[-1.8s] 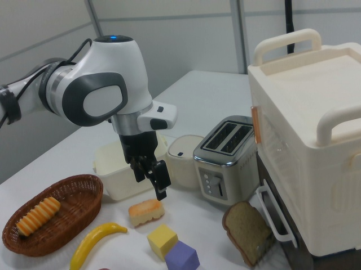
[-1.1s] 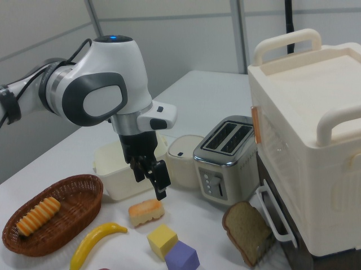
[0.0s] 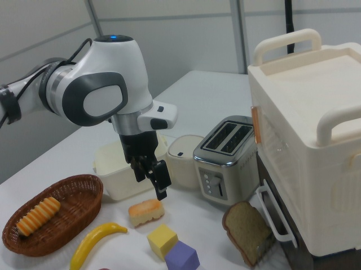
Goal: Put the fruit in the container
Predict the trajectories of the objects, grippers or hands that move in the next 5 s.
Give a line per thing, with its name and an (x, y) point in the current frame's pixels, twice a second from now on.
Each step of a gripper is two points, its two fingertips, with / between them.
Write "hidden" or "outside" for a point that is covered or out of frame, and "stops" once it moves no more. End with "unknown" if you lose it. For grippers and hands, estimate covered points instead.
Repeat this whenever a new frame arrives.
red apple: (104, 269) (104, 269) (104, 269) (104, 269) (104, 269) hidden hidden hidden hidden (128, 164) (126, 164)
gripper: (162, 198)/(143, 181) (162, 198)/(143, 181) (157, 203)/(137, 187) (140, 221)/(118, 207) (125, 246)/(102, 233) outside/(98, 260) outside (119, 256)/(100, 249) (128, 184)/(112, 175) (140, 166)/(130, 156) (127, 158)/(119, 148)

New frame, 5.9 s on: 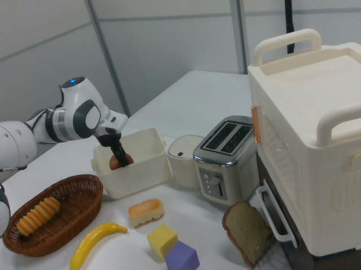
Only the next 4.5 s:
red apple: (121, 164) (125, 175) (128, 176) (130, 176) stops
gripper: (130, 169)/(125, 158) (135, 184)/(129, 173) (133, 174)/(127, 161) (129, 158)/(121, 148) (150, 185)/(131, 173) (147, 190)/(126, 178) (158, 181)/(139, 167) (161, 184)/(141, 170) (159, 184)/(139, 170) (154, 181)/(134, 168)

